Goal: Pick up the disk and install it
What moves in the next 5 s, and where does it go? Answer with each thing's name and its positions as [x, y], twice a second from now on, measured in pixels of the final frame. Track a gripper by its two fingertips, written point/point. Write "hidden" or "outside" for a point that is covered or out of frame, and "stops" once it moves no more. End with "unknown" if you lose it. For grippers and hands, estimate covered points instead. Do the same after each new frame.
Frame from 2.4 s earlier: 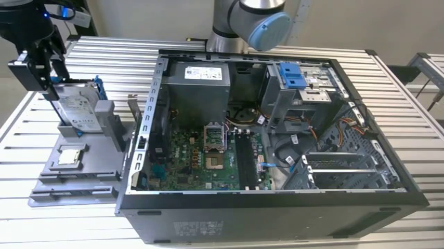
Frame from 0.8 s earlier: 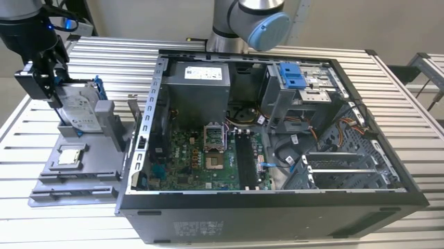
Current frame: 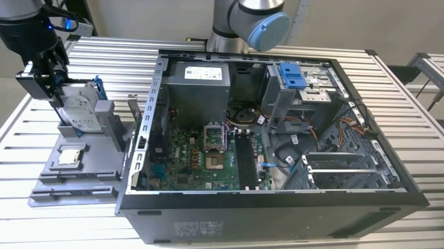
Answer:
gripper: [67, 84]/[56, 111] [67, 84]/[56, 111] [64, 101]/[64, 101] stops

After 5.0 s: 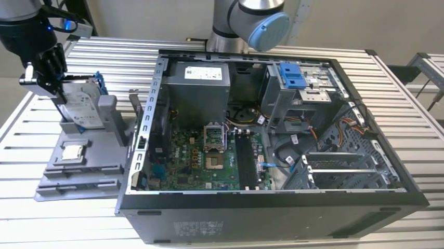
hard disk in blue caddy: [82, 103] [82, 103] [82, 103] [81, 102] [81, 101] [80, 99] [79, 97] [78, 95] [77, 92] [75, 89] [73, 85]
gripper: [64, 102]/[64, 102] [63, 102]/[63, 102] [64, 102]/[64, 102] [64, 102]/[64, 102] [63, 101]/[63, 101] [62, 100]/[62, 100] [61, 97]/[61, 97] [59, 94]/[59, 94] [57, 91]/[57, 91] [55, 87]/[55, 87] [53, 83]/[53, 83]

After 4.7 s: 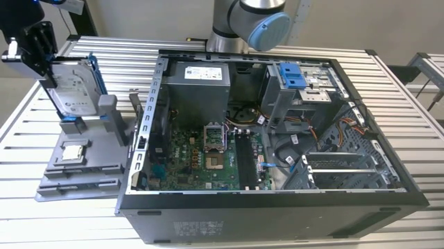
hard disk in blue caddy: [74, 87] [73, 84] [71, 81] [70, 77] [69, 74] [67, 70] [65, 66] [64, 63] [62, 59] [60, 55] [58, 51]
gripper: [54, 86]/[54, 86] [52, 82]/[52, 82] [50, 78]/[50, 78] [48, 74]/[48, 74] [45, 70]/[45, 70] [43, 66]/[43, 66] [41, 63]/[41, 63] [39, 59]/[39, 59] [37, 55]/[37, 55] [34, 51]/[34, 51] [31, 46]/[31, 46]

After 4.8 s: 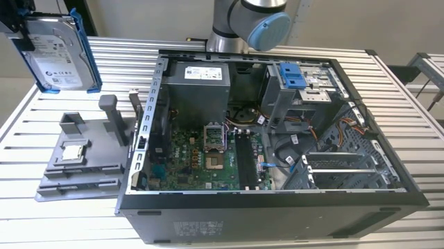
hard disk in blue caddy: [59, 53] [56, 49] [54, 44] [52, 40] [49, 36] [47, 31] [44, 27] [42, 22] [45, 21] [48, 20] [51, 19]
gripper: [33, 48]/[33, 48] [30, 44]/[30, 44] [28, 40]/[28, 40] [25, 35]/[25, 35] [22, 30]/[22, 30] [18, 24]/[18, 24] [15, 18]/[15, 18] [11, 11]/[11, 11] [8, 6]/[8, 6] [8, 6]/[8, 6] [17, 6]/[17, 6]

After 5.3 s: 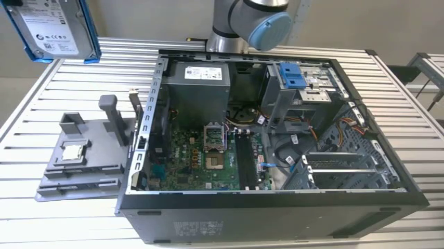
hard disk in blue caddy: [53, 18] [63, 18] [73, 19] [83, 19] [94, 19] [105, 20] [114, 22] [122, 23] [128, 26] [132, 28] [135, 30]
gripper: [24, 6]/[24, 6] [36, 7]/[36, 7] [46, 7]/[46, 7] [57, 7]/[57, 7] [70, 8]/[70, 8] [81, 9]/[81, 9] [91, 10]/[91, 10] [99, 12]/[99, 12] [105, 14]/[105, 14] [109, 17]/[109, 17] [112, 18]/[112, 18]

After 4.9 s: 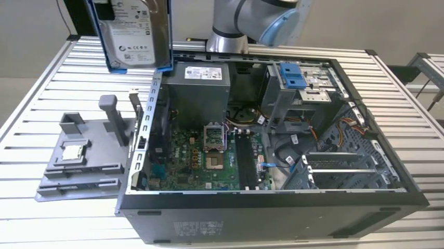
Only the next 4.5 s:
hard disk in blue caddy: [135, 30] [140, 31] [148, 31] [158, 32] [169, 33] [180, 34] [192, 35] [205, 37] [220, 38] [235, 40]
gripper: [111, 18]/[111, 18] [116, 20]/[116, 20] [125, 21]/[125, 21] [136, 22]/[136, 22] [148, 22]/[148, 22] [158, 23]/[158, 23] [170, 25]/[170, 25] [184, 26]/[184, 26] [199, 27]/[199, 27] [214, 29]/[214, 29]

